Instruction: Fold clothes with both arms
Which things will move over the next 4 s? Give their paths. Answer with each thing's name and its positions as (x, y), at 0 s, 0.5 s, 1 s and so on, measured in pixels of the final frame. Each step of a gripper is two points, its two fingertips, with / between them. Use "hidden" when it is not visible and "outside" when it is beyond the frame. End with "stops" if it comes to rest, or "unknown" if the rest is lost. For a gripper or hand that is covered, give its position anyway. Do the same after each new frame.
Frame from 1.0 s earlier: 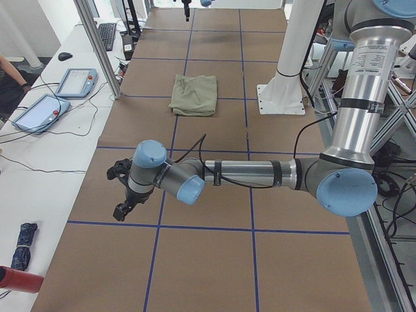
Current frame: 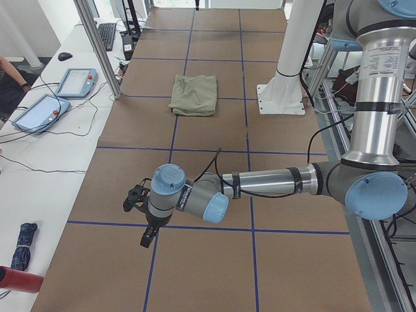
robot's left gripper: (146, 244)/(159, 223) (158, 230)/(166, 208) (168, 226)/(175, 204) (173, 220)/(179, 199) (179, 223)/(186, 202) stops
robot's right gripper: (198, 13)/(198, 8) (203, 8)/(203, 3) (205, 9)/(206, 3) (206, 9)/(207, 4) stops

